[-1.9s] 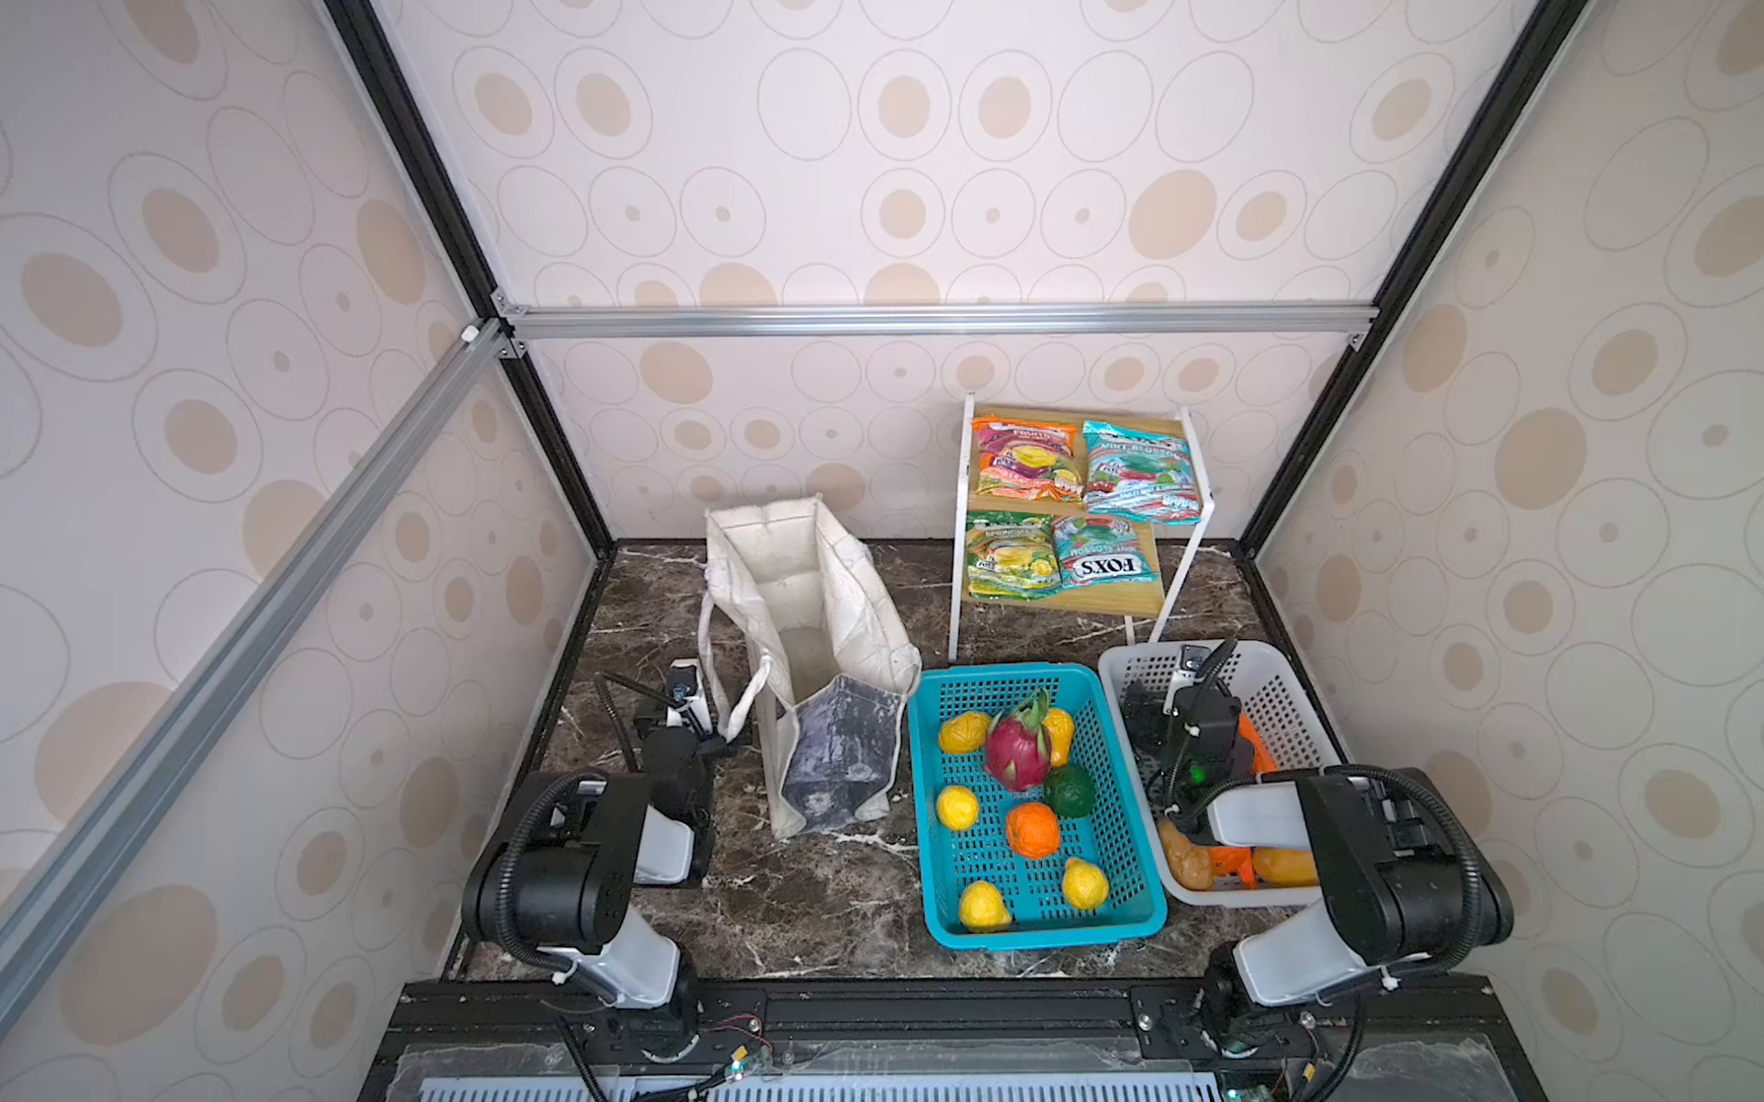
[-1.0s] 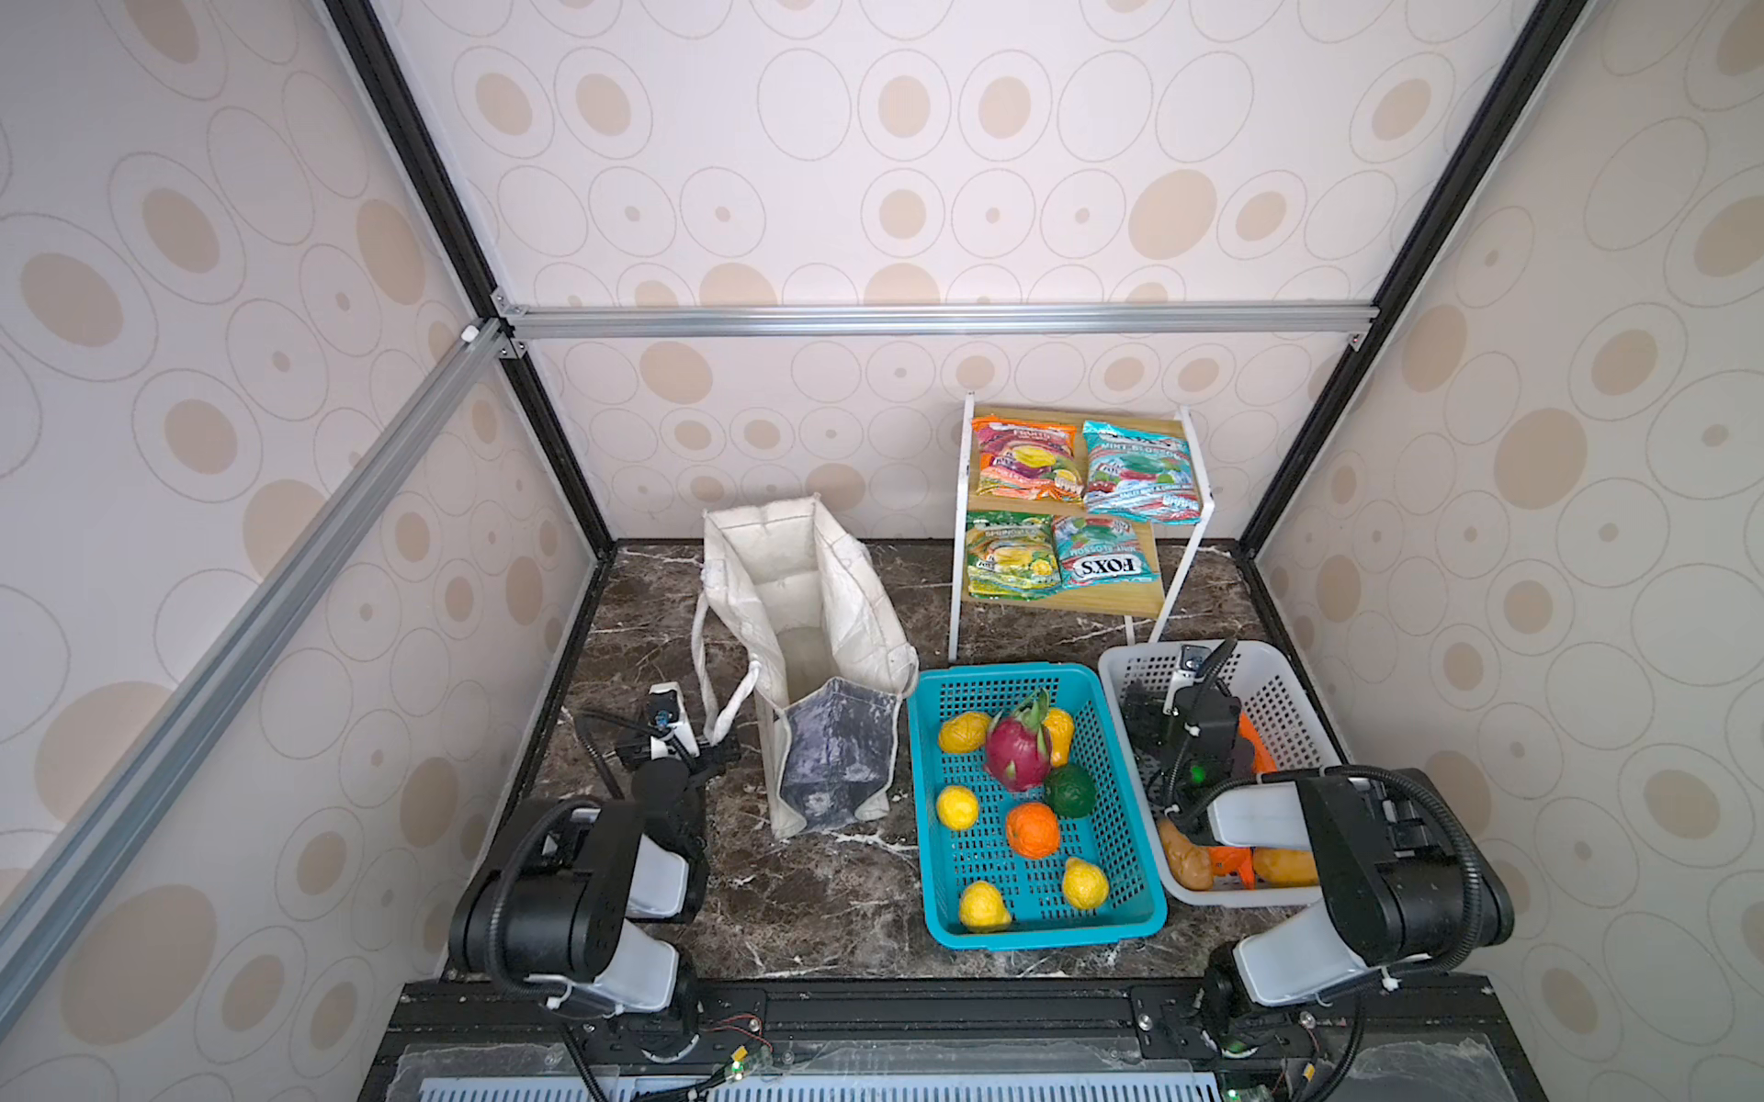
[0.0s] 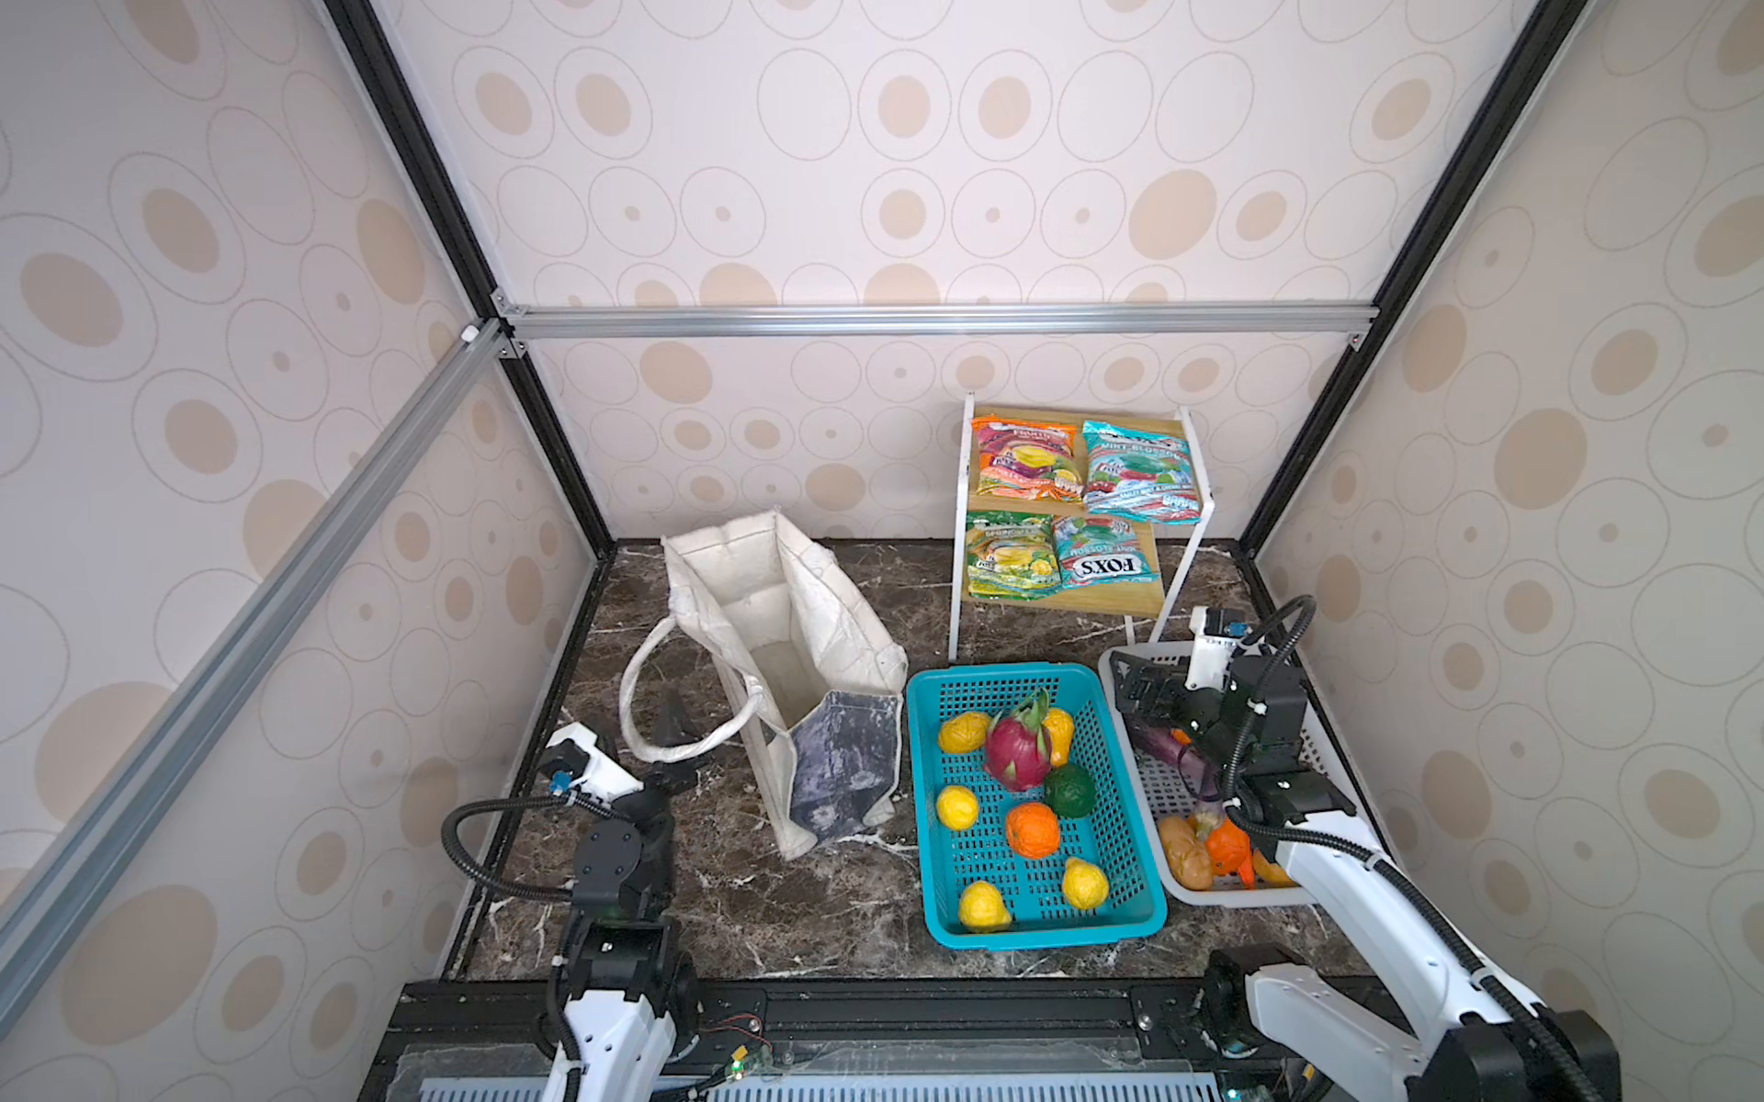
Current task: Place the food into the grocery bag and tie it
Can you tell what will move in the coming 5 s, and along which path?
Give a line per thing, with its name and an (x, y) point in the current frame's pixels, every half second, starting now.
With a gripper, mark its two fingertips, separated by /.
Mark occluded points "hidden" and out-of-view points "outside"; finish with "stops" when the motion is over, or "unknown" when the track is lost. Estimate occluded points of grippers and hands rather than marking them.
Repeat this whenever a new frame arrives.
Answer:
cream canvas tote bag: (788, 672) (793, 672) (787, 665) (771, 631) (771, 611) (778, 621) (780, 623) (780, 623) (780, 623) (782, 625) (774, 653)
robot's left gripper: (610, 722)/(673, 693) (676, 732)/(728, 717) (680, 726)/(742, 713) (669, 678)/(744, 672) (677, 701)/(751, 713) (673, 683)/(749, 704) (699, 671)/(775, 705) (681, 542)/(761, 539) (785, 533)/(857, 530) (787, 534)/(852, 535) (822, 580)/(824, 581)
robot's right gripper: (1110, 657)/(1175, 659) (948, 678)/(1005, 643) (853, 732)/(887, 698) (825, 641)/(826, 641) (839, 615)/(840, 614) (838, 656)/(867, 650) (838, 649)/(875, 637) (845, 659)/(885, 643) (930, 633)/(991, 620) (947, 644)/(1008, 633) (950, 646)/(1011, 635)

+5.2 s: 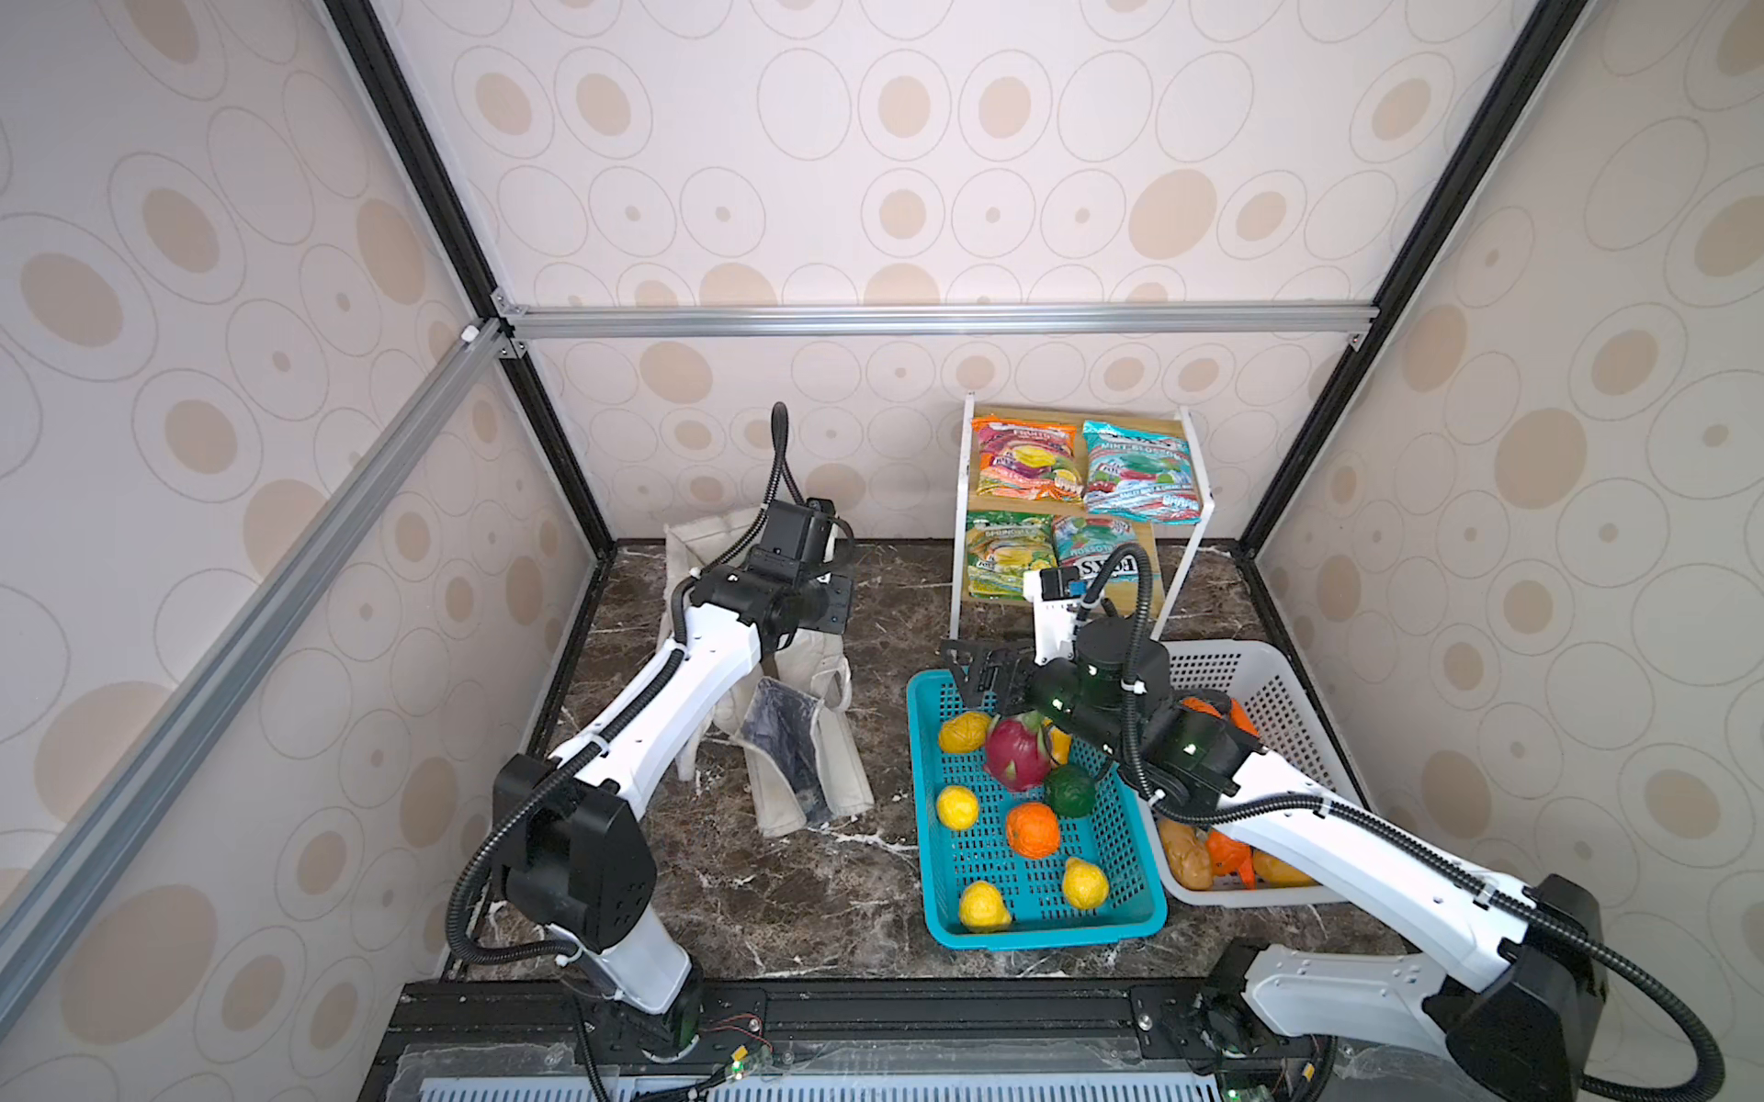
cream canvas tote bag: (769, 667) (772, 665) (771, 664) (773, 663) (783, 666) (791, 679) (799, 692) stops
robot's left gripper: (828, 597)/(831, 598) (796, 556)/(871, 569) (653, 635)/(719, 621) (706, 638)/(709, 637) (653, 623)/(656, 622) (683, 653)/(685, 653) (690, 666)/(692, 665) stops
robot's right gripper: (942, 647)/(1001, 636) (911, 645)/(967, 642) (831, 618)/(882, 617) (826, 640)/(831, 640) (884, 634)/(885, 634) (898, 670)/(901, 670) (930, 650)/(997, 636) (1021, 729)/(1090, 711) (1000, 715)/(1056, 700) (1011, 714)/(1036, 708) (1020, 699)/(1029, 697)

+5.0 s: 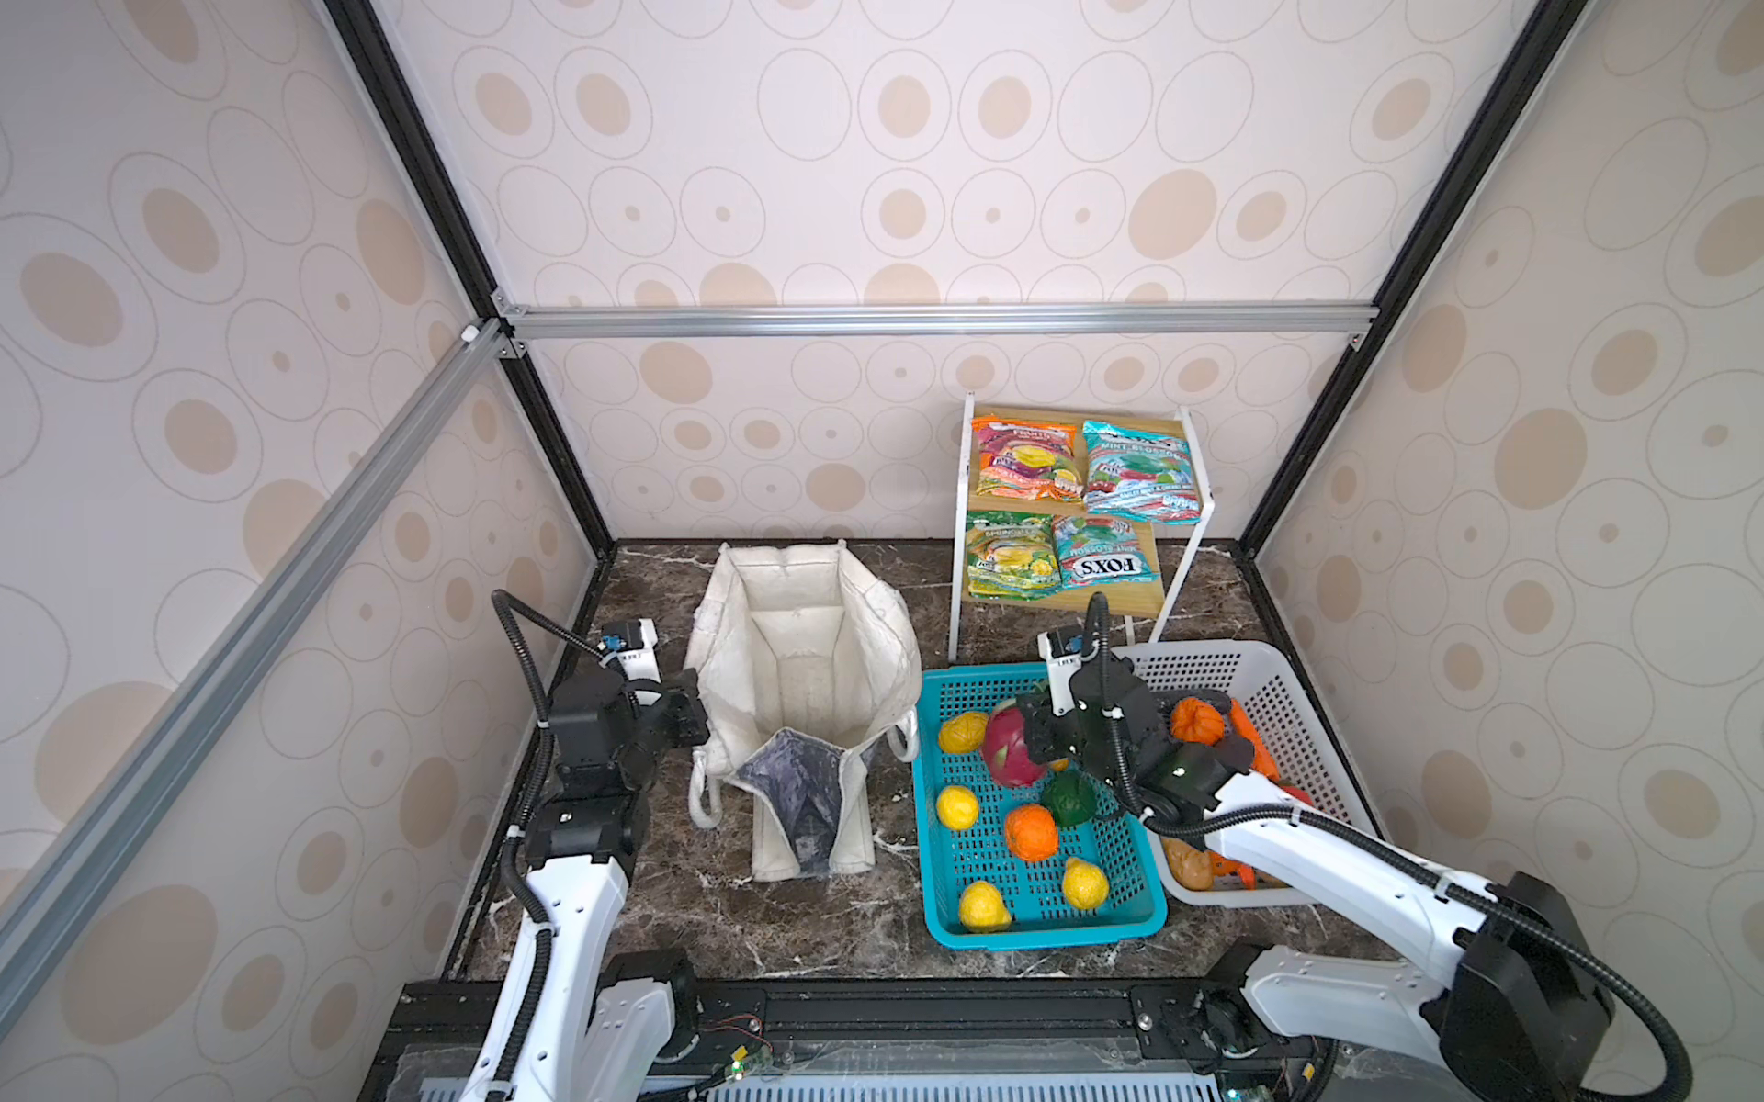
pink dragon fruit: (1017, 741) (970, 669) (903, 697) (835, 725) (821, 733) stops
orange fruit: (1031, 832) (1031, 832) (1031, 832) (1031, 832) (1031, 832) (1031, 832) (1031, 832) (1031, 832) (1031, 832) (1028, 831) (1003, 773)
robot's right gripper: (1020, 699)/(1029, 697) (976, 622)/(984, 618) (847, 586)/(855, 582) (793, 680)/(799, 677) (799, 751)/(805, 747) (781, 738)/(842, 710) (891, 631)/(974, 633) (1031, 737)/(1103, 744) (1000, 812)/(1067, 819) (991, 824)/(1052, 831) (1002, 824)/(1038, 827)

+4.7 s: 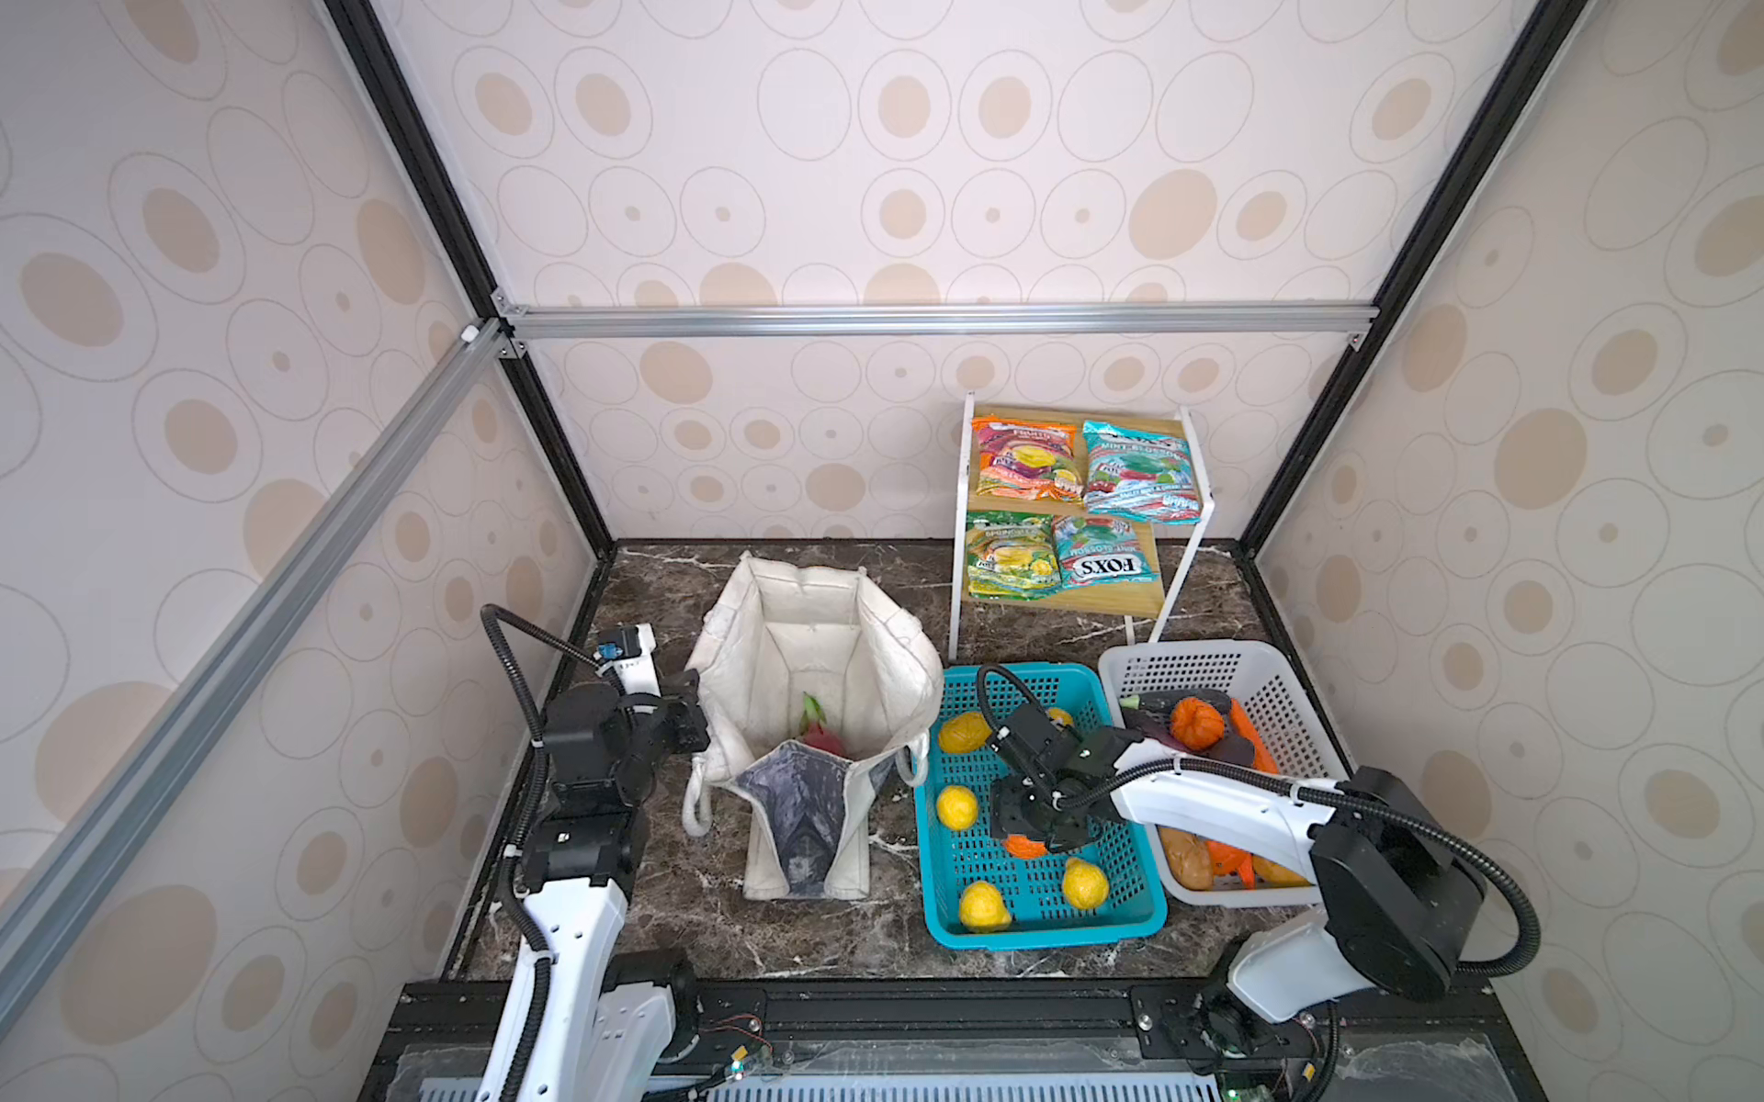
orange fruit: (1025, 829) (988, 736) (951, 642) (860, 701) hidden (827, 686) stops
dark green avocado: hidden hidden (1061, 793) (1061, 793) hidden (1061, 793) (1061, 793) (1061, 793) (1061, 793) (1048, 792) (1030, 750)
robot's right gripper: (995, 823)/(1044, 830) (998, 789)/(1034, 792) (934, 640)/(971, 639) (795, 683)/(829, 673) (797, 730)/(835, 719) (790, 699)/(860, 674) (905, 645)/(986, 640) (1004, 710)/(1078, 720) (1019, 789)/(1092, 786) (1007, 797)/(1067, 795) (1011, 799)/(1053, 797)

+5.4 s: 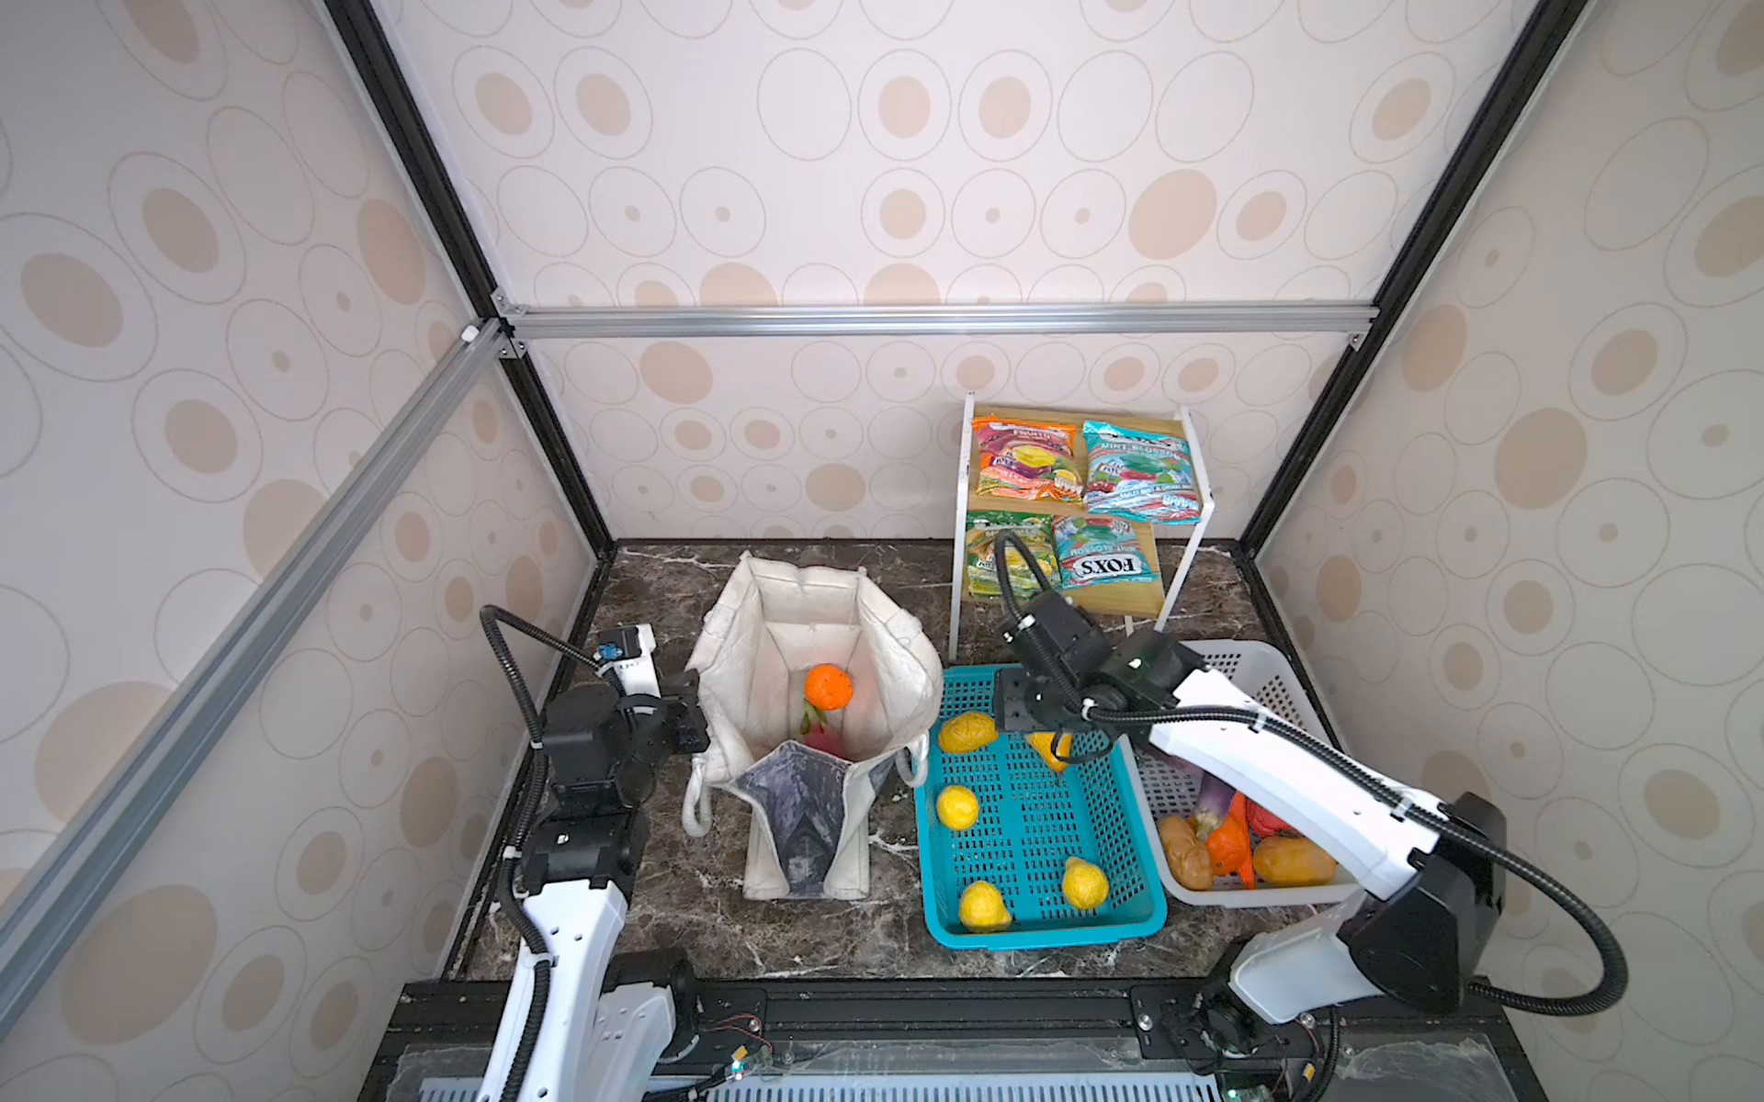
cream canvas tote bag: (810, 714) (810, 714) (810, 714) (810, 714) (804, 699) (790, 657) (803, 657) (817, 688) stops
orange fruit: (827, 686) (827, 686) hidden hidden (821, 671) (805, 625) (814, 624) (826, 664) stops
dark green avocado: (1020, 700) (849, 653) (821, 722) hidden (838, 698) (820, 658) (832, 657) (846, 690) stops
robot's left gripper: (693, 674)/(695, 674) (694, 674)/(696, 674) (695, 674)/(697, 674) (694, 674)/(697, 674) (690, 674)/(692, 674) (647, 593)/(650, 592) (688, 616)/(691, 616) (704, 656)/(707, 655) (697, 664)/(700, 664) stops
robot's right gripper: (996, 705)/(1040, 705) (829, 648)/(871, 637) (806, 740)/(847, 724) (823, 674)/(897, 649) (917, 708)/(932, 704) (902, 627)/(902, 627) (911, 646)/(911, 646) (904, 658)/(948, 650) (962, 551)/(1046, 536) (1038, 444)/(1088, 454) (1036, 470)/(1079, 480)

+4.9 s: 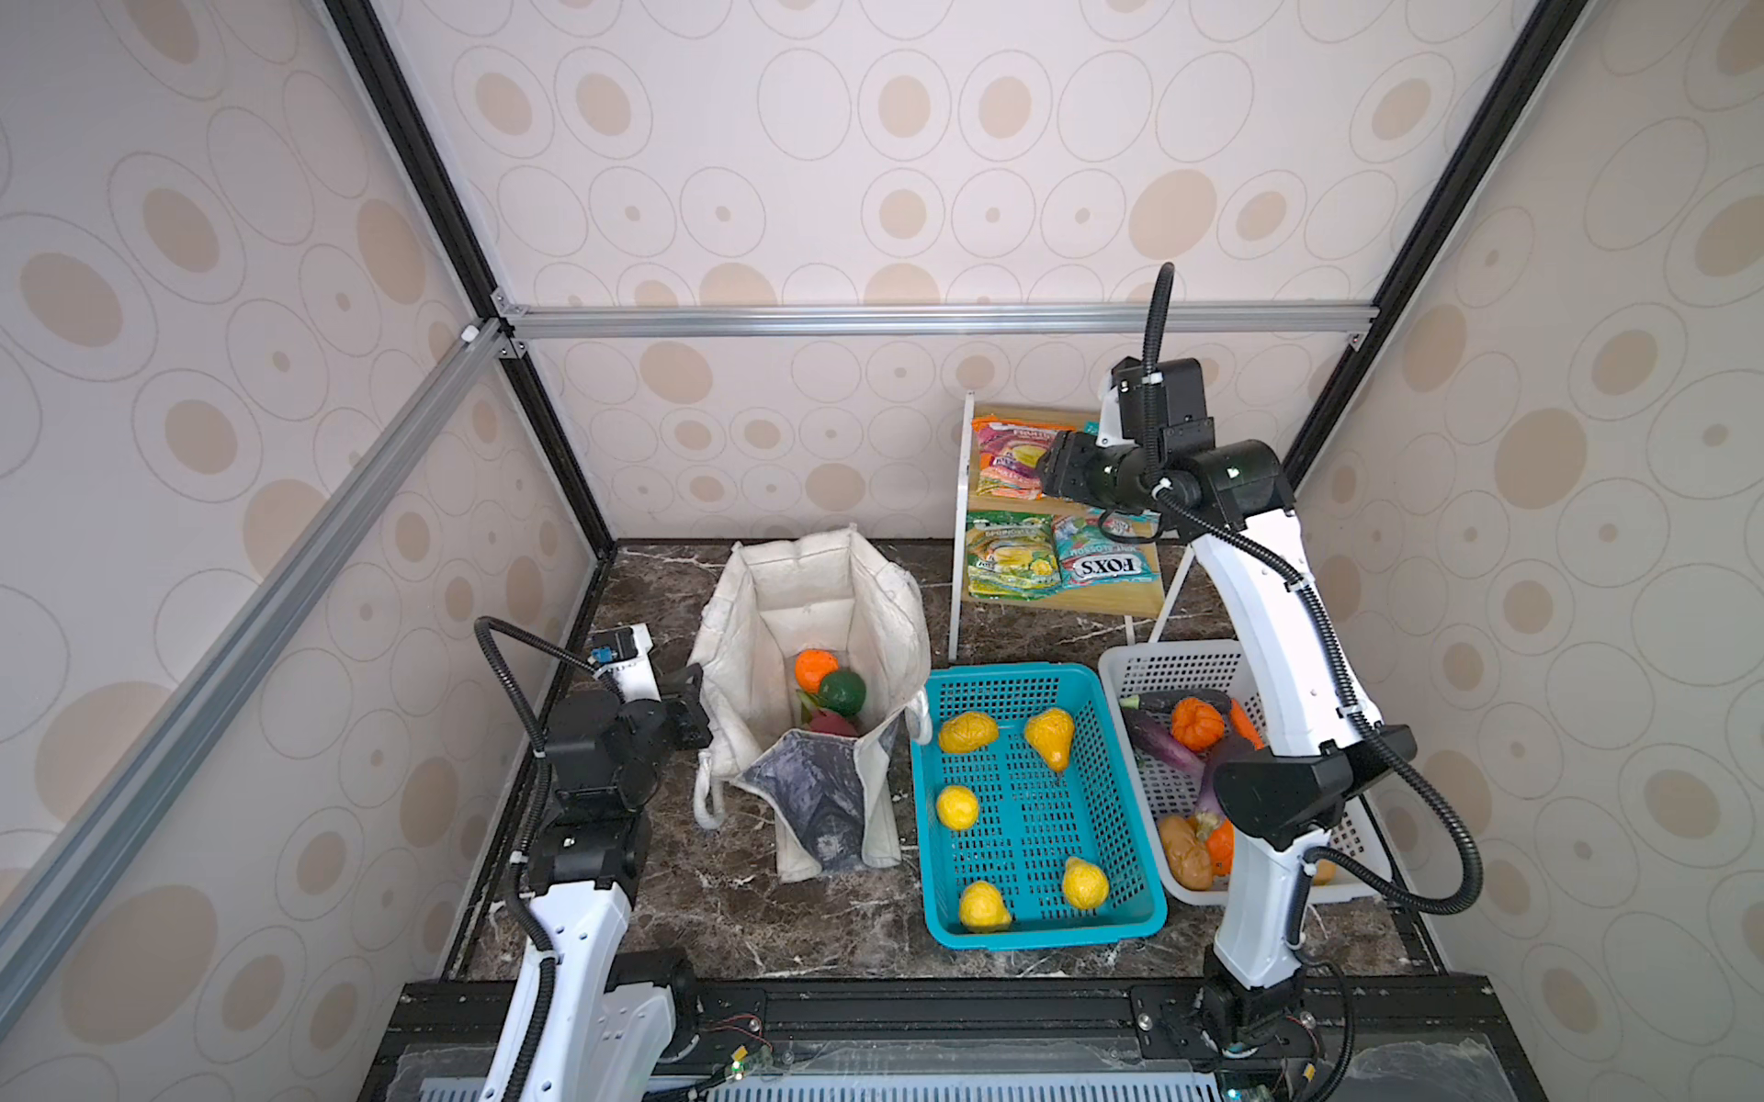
orange candy packet: (1025, 457) (1025, 457) (1023, 460) (1023, 462) (1023, 465) (1012, 475) (949, 526) (841, 605) (794, 662) (816, 685) (821, 678)
robot's right gripper: (1032, 467)/(1075, 477) (1035, 475)/(1075, 487) (1044, 480)/(1063, 487) (1045, 479)/(1060, 486) (1041, 491)/(1042, 492) (1026, 474)/(1027, 474) (974, 517)/(974, 517) (836, 593)/(836, 592) (817, 651)/(817, 651) (817, 679)/(860, 662) (907, 551)/(986, 538)

